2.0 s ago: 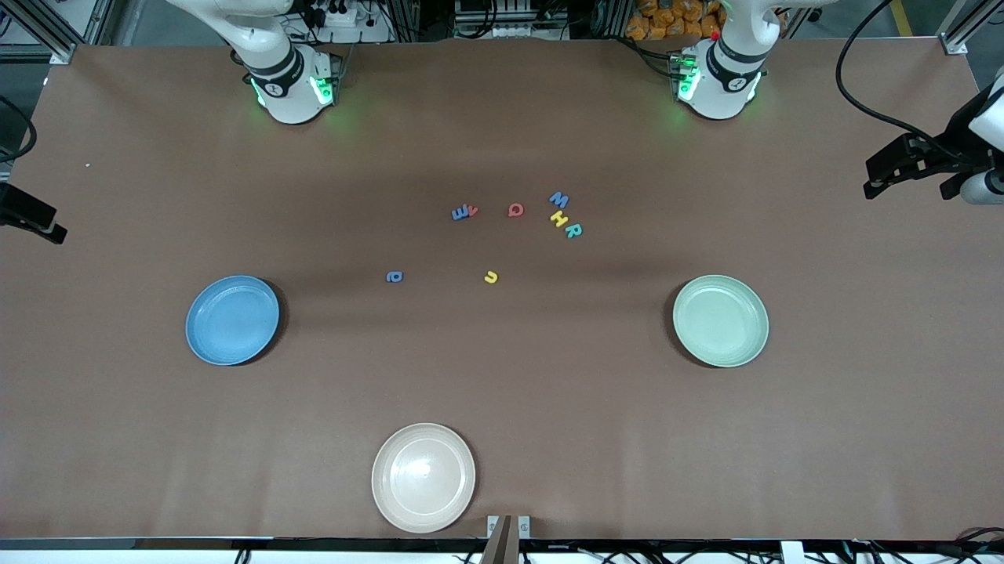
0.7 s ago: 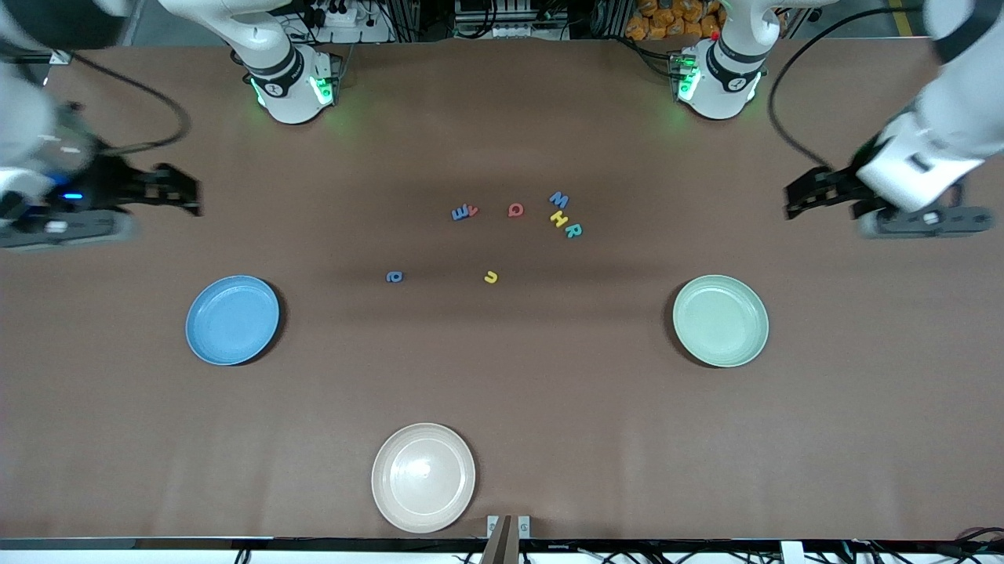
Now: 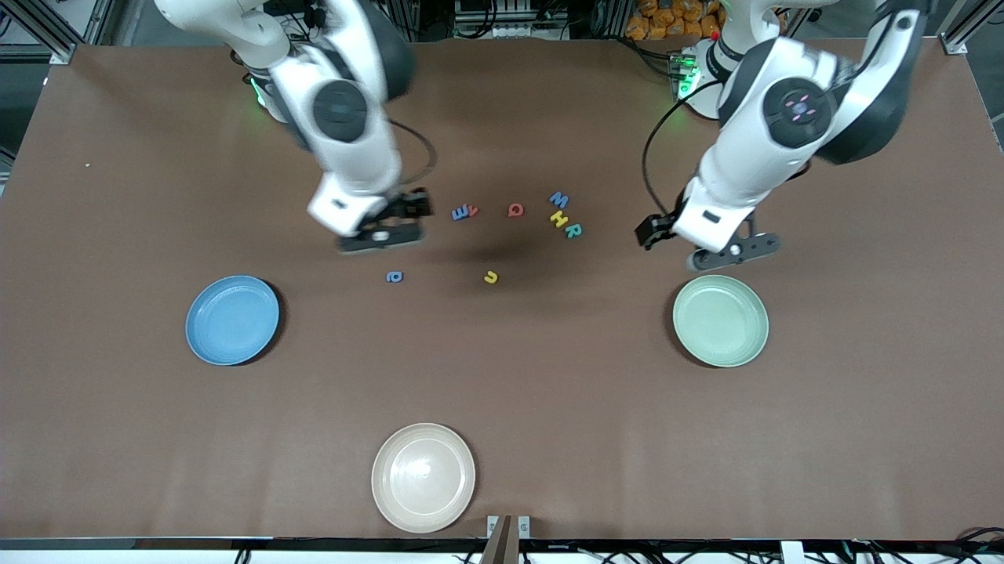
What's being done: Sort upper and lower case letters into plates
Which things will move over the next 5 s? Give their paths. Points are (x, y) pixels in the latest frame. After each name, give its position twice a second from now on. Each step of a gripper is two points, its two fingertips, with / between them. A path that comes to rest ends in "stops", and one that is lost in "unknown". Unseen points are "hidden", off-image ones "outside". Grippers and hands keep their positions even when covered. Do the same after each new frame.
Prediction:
robot's left gripper: (646, 247)/(694, 235) (592, 261)/(635, 245) (571, 261)/(609, 245) (564, 255)/(601, 239) (558, 250)/(593, 234) (553, 240)/(587, 225) (558, 240)/(588, 226) (560, 239)/(586, 227) (565, 238)/(579, 231) (574, 259)/(588, 252) (614, 294)/(630, 288)
robot's right gripper: (369, 229)/(418, 221) (439, 224)/(478, 214) (455, 224)/(494, 214) (451, 239)/(489, 229) (437, 235)/(474, 224) (442, 217)/(477, 204) (433, 224)/(462, 212) (436, 224)/(459, 214) (441, 219)/(464, 209) stops

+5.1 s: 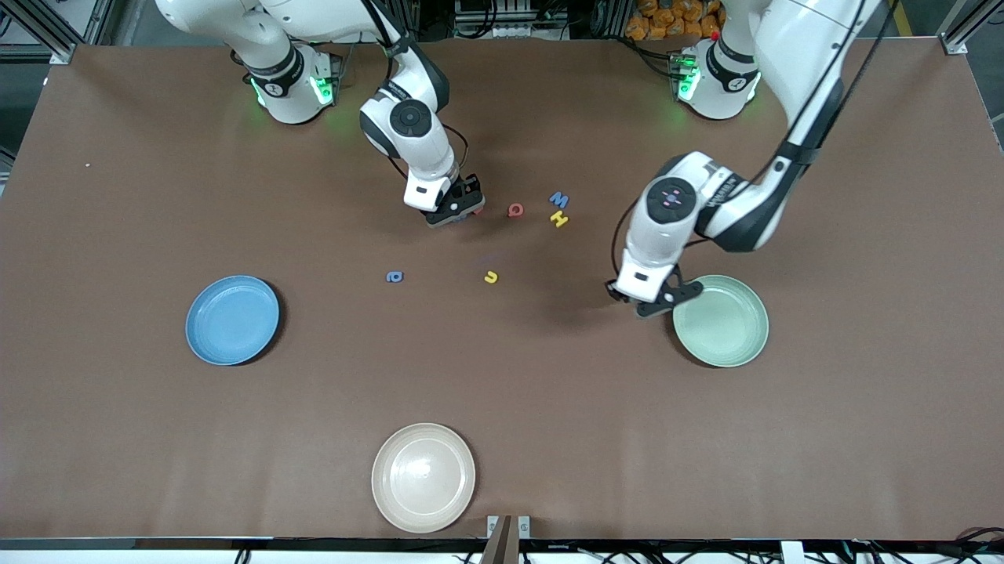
robot's left gripper: (627, 300)/(643, 294) (659, 311)/(675, 306) (679, 316)/(696, 310) (704, 319)/(721, 314) (711, 321)/(734, 315) (686, 321)/(728, 312) (651, 309)/(694, 297) (614, 294)/(655, 281) (594, 288)/(634, 274) (570, 274)/(608, 257) (556, 260)/(590, 240)

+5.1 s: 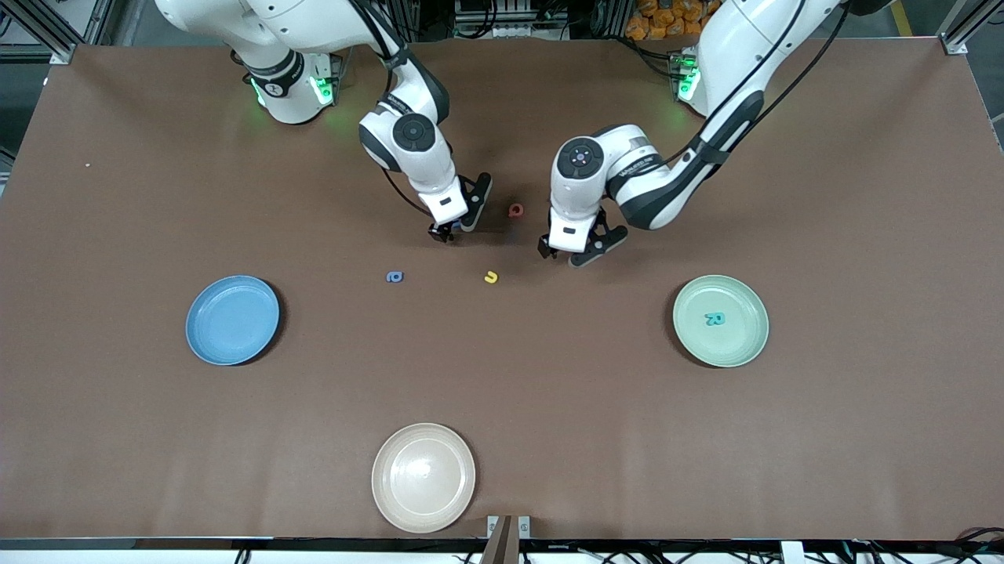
robot's left gripper: (554, 255)/(587, 235) (545, 242)/(576, 222) (545, 233)/(575, 214) (547, 231)/(570, 216) (551, 230)/(562, 222) (558, 247)/(569, 239) (588, 276)/(599, 268) (620, 302)/(633, 293) (671, 319)/(685, 312) (718, 321)/(733, 315) (707, 321)/(731, 312)
robot's right gripper: (449, 238)/(460, 213) (443, 236)/(454, 211) (442, 231)/(452, 205) (448, 227)/(456, 201) (448, 232)/(456, 207) (449, 234)/(456, 210) (451, 231)/(456, 216) (448, 234)/(453, 219) (434, 238)/(439, 222) (384, 270)/(390, 253) (269, 318)/(277, 299)

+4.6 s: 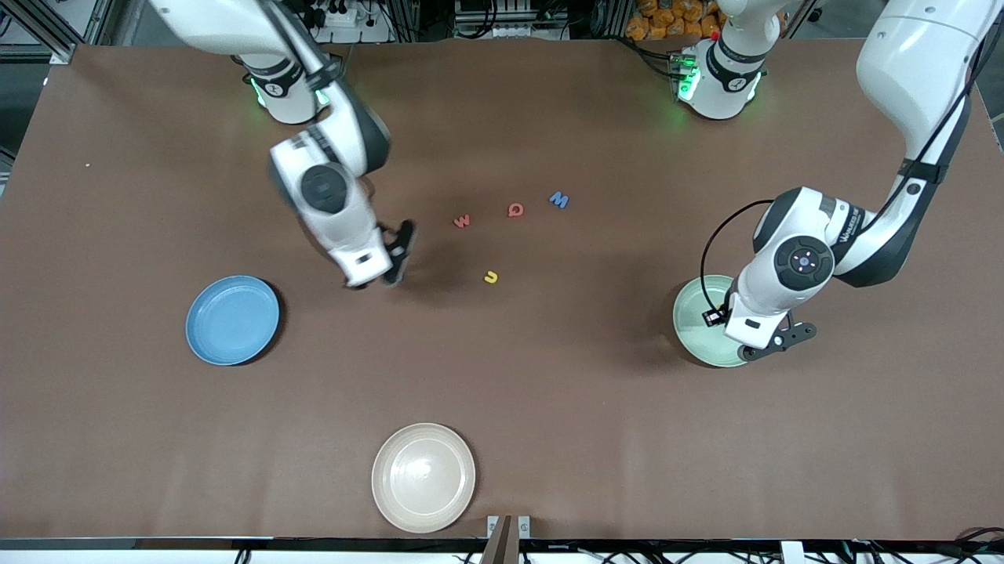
blue uppercase M: (559, 199) (559, 199) (559, 199) (559, 199) (559, 199) hidden hidden (559, 199) hidden (562, 204) (569, 222)
robot's left gripper: (719, 321)/(734, 315) (704, 322)/(733, 311) (649, 303)/(690, 288) (578, 254)/(611, 230) (557, 224)/(583, 199) (554, 215)/(578, 188) (548, 210)/(572, 184) (546, 208)/(570, 183) (550, 210)/(572, 186) (551, 205)/(562, 194) (559, 225)/(568, 215)
robot's right gripper: (366, 281)/(373, 263) (250, 321)/(259, 302) (229, 338)/(238, 319) (267, 329)/(280, 308) (336, 301)/(352, 283) (370, 278)/(390, 265) (385, 272)/(407, 261) (383, 277)/(407, 265) (376, 282)/(400, 272) stops

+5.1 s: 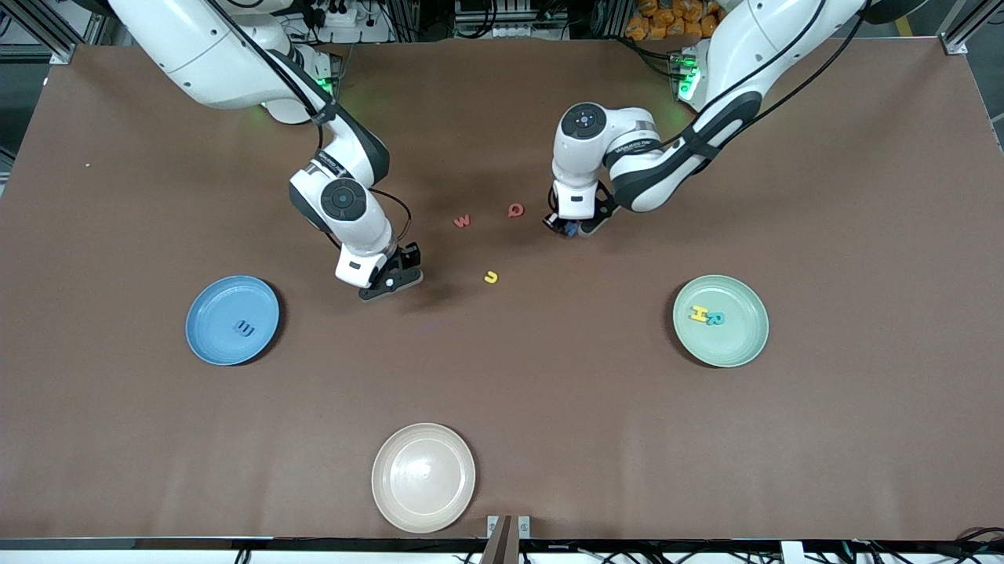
blue uppercase M: (571, 227) (615, 265) (661, 303) (714, 320) (714, 328) (714, 335) stops
robot's left gripper: (561, 232)/(571, 222) (594, 269)/(606, 260) (653, 302)/(667, 294) (709, 316)/(723, 309) (709, 317)/(735, 306) (694, 321)/(736, 305) (648, 308)/(691, 294) (597, 285)/(638, 270) (585, 277)/(624, 260) (584, 276)/(622, 258) (560, 254)/(595, 234)
robot's right gripper: (383, 283)/(408, 273) (384, 282)/(409, 272) (388, 283)/(403, 277) (355, 301)/(370, 293) (277, 324)/(292, 312) (241, 329)/(263, 310) (281, 312)/(309, 293) (377, 250)/(406, 240) (443, 205)/(471, 196) (440, 231)/(465, 220) (447, 228)/(472, 216)

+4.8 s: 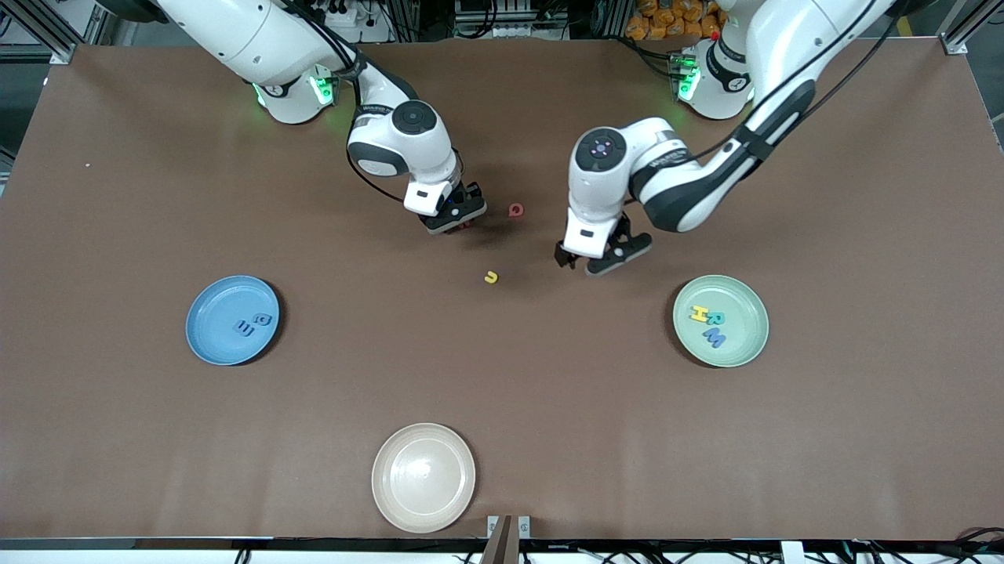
red letter w: (461, 221) (461, 221) (458, 225) hidden hidden hidden hidden hidden hidden (243, 307) (243, 307)
robot's left gripper: (572, 265)/(609, 246) (547, 239)/(578, 217) (531, 222)/(557, 196) (525, 223)/(549, 196) (514, 221)/(538, 194) (511, 223)/(533, 198) (507, 219)/(525, 200) (510, 218)/(522, 206) (565, 265)/(579, 254) (650, 290)/(667, 281) (684, 299)/(702, 291)
robot's right gripper: (445, 230)/(470, 219) (446, 229)/(470, 218) (450, 233)/(466, 225) (439, 248)/(453, 241) (385, 286)/(399, 277) (305, 313)/(318, 302) (230, 315)/(243, 303) (241, 313)/(263, 290) (312, 294)/(338, 276) (399, 255)/(427, 243) (447, 251)/(474, 245)

